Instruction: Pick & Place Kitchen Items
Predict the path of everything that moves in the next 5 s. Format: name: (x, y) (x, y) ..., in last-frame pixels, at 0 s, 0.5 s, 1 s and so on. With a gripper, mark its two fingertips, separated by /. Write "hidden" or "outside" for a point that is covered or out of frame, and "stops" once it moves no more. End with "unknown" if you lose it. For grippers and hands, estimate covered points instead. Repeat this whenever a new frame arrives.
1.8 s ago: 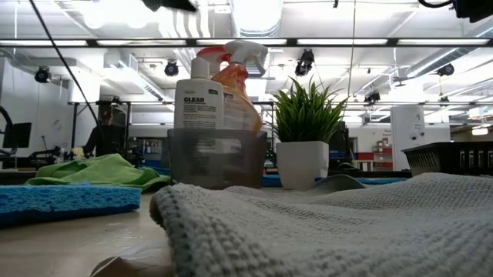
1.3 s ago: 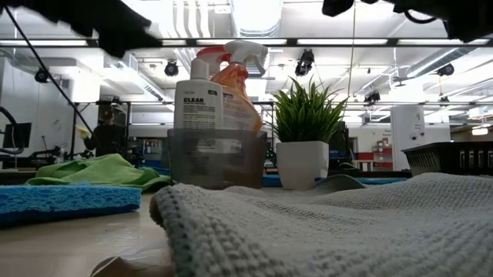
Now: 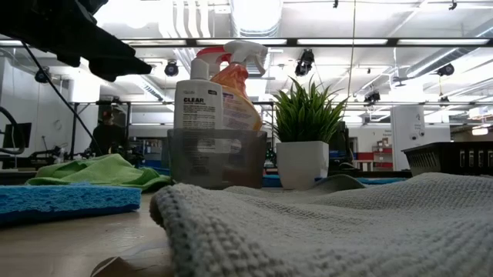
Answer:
robot's left gripper: (151, 68)/(135, 56) (146, 71)/(129, 59) (130, 99)/(115, 86) (129, 100)/(115, 86) (130, 98)/(116, 83) (130, 97)/(116, 82) (130, 98)/(117, 82) (130, 98)/(116, 83) (129, 101)/(116, 86) stops
robot's right gripper: outside outside outside outside outside (288, 35)/(293, 45) (277, 96)/(284, 106) (256, 125)/(267, 135) (258, 146)/(270, 154) (258, 162)/(269, 169) (251, 168)/(261, 175)

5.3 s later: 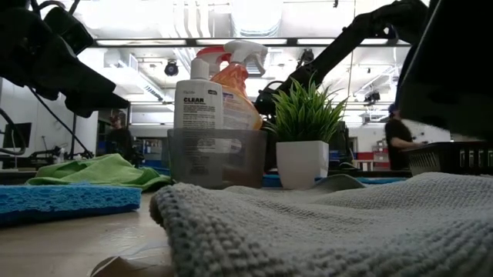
red cloth: hidden hidden (260, 154) (264, 95) (275, 47) (322, 16) (359, 2) hidden hidden hidden hidden
robot's right gripper: (254, 170)/(259, 173) (258, 169)/(258, 169) (263, 131)/(263, 131) (275, 68)/(275, 68) (283, 20)/(283, 20) outside outside outside outside outside outside

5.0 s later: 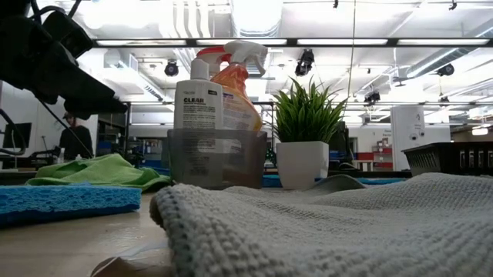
green cloth: (100, 174) (100, 174) (100, 174) (100, 174) (100, 174) (100, 174) (100, 174) (99, 174) (96, 174) (92, 172) (90, 172)
robot's left gripper: (127, 108)/(114, 96) (127, 109)/(113, 98) (127, 109)/(114, 98) (128, 105)/(115, 94) (128, 106)/(115, 94) (115, 122)/(114, 110) (107, 143)/(119, 138) (100, 173)/(111, 174) (99, 183)/(100, 183) (103, 171)/(103, 171) (95, 151)/(98, 148)

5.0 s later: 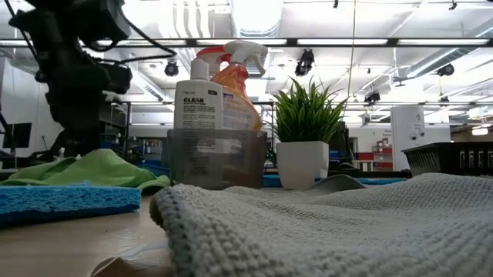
green cloth: (90, 172) (90, 173) (80, 174) (66, 159) (62, 126) (89, 85) (131, 45) (218, 21) (272, 12) (297, 11) (322, 11)
blue sponge: (149, 172) (149, 172) (147, 174) (144, 172) (142, 163) (139, 174) (137, 183) stops
robot's left gripper: (95, 151)/(98, 148) (93, 160)/(101, 162) (70, 182)/(75, 182) (60, 165)/(60, 165) (88, 86)/(88, 86) (101, 41)/(101, 40) (125, 3)/(125, 3) outside outside outside outside

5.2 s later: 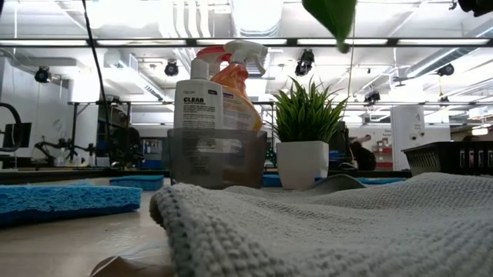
green cloth: (332, 11) hidden hidden (473, 3) hidden hidden hidden hidden hidden hidden hidden
robot's left gripper: outside outside outside (179, 1)/outside (180, 2)/outside (180, 4)/outside stops

